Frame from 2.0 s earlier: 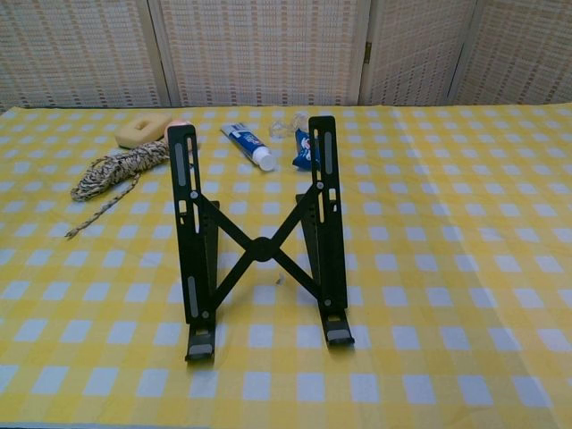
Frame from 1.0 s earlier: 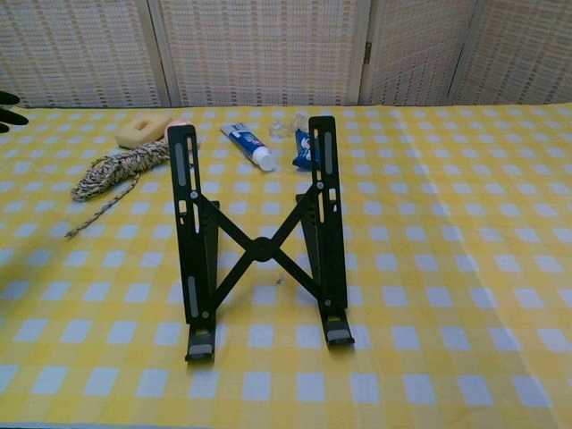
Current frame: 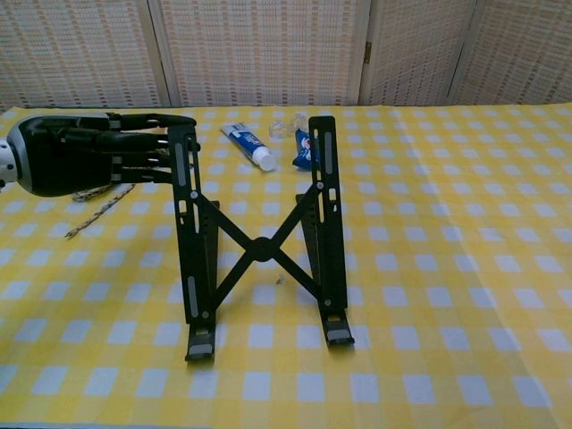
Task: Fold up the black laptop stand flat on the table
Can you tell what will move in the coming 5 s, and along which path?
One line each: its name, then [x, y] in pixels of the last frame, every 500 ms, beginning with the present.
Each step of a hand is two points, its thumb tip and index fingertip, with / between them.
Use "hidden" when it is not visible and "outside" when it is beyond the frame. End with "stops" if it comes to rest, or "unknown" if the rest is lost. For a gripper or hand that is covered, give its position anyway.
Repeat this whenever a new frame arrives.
black folding laptop stand: [262, 240] [261, 247] [263, 256] [263, 257] [264, 261] [264, 261] [266, 270] [270, 277] stops
left robot hand: [168, 142]/[197, 122] [155, 147]/[202, 127] [164, 160]/[181, 132] [162, 161]/[176, 132] [161, 165]/[171, 131] [164, 164]/[174, 129] [166, 162]/[176, 127] [151, 173]/[177, 133] [83, 226]/[169, 157] [105, 288]/[171, 197] [165, 314]/[220, 225]
right robot hand: outside [554, 223]/[523, 125] [467, 240]/[400, 139] [348, 241]/[299, 157] [332, 248]/[289, 193] [345, 245]/[308, 214] [359, 255]/[318, 232] [370, 282]/[327, 241] [372, 330]/[318, 225] [377, 324]/[306, 198] [392, 340]/[310, 205]

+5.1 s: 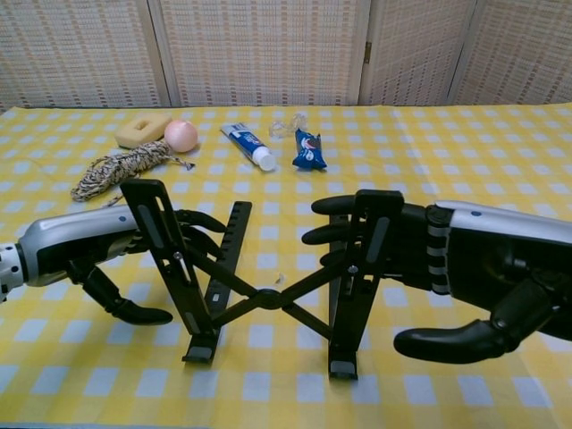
left robot hand: [173, 317]/[226, 229] [190, 295]/[234, 219] [189, 309]/[227, 261] [185, 308]/[210, 277] [196, 312]/[216, 288] [197, 309]/[212, 288] [198, 308]/[213, 288] [194, 311]/[212, 291] [174, 293]/[213, 256] [139, 252]/[185, 200] [113, 204]/[160, 150]
right robot hand: [394, 342]/[311, 206] [409, 362]/[317, 218] [410, 340]/[323, 204] [409, 329]/[326, 198] [416, 322]/[335, 197] [423, 321]/[341, 196] [428, 318]/[346, 195] [433, 331]/[348, 202] [418, 360]/[336, 223] [379, 353]/[313, 221] [343, 284]/[311, 165]

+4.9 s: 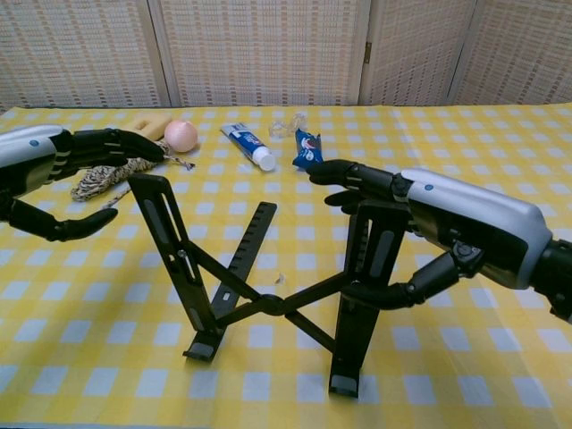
black folding laptop stand: [275, 284] [286, 265] [290, 288] [290, 288] [290, 288] [290, 288] [290, 288] [290, 288] [288, 288] [286, 290] [285, 295]
left robot hand: [117, 211]/[164, 157] [90, 156]/[132, 105] [100, 155]/[141, 104] [155, 206]/[200, 143] [199, 236]/[244, 168] [223, 247]/[267, 177] [232, 247]/[274, 178] [234, 247]/[274, 178] [237, 251]/[275, 182] [245, 257]/[281, 188] [250, 261]/[286, 189]
right robot hand: [341, 290]/[307, 170] [357, 240]/[343, 138] [432, 159]/[438, 61] [457, 245]/[407, 139] [439, 272]/[380, 199] [398, 281]/[358, 238] [379, 292]/[342, 253] [369, 299]/[330, 262] [356, 301]/[315, 264] [335, 298]/[295, 262] [324, 298]/[282, 258]

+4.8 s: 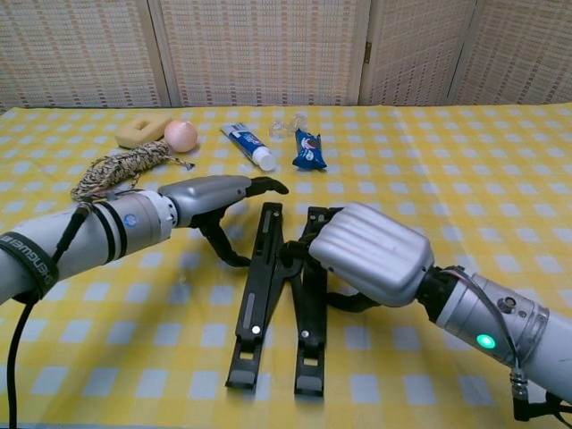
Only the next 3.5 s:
left robot hand: [251, 263]/[288, 192] [248, 259]/[284, 185] [188, 215]/[221, 135] [171, 217]/[204, 137] [157, 219]/[190, 138] [155, 218]/[186, 137] [139, 208]/[171, 126] [115, 193]/[147, 111]
right robot hand: [325, 298]/[284, 261] [322, 298]/[280, 255] [334, 316]/[240, 260] [332, 314]/[237, 277] [327, 311]/[237, 292] [317, 304]/[248, 290] [324, 278]/[255, 246] [340, 247]/[252, 188]

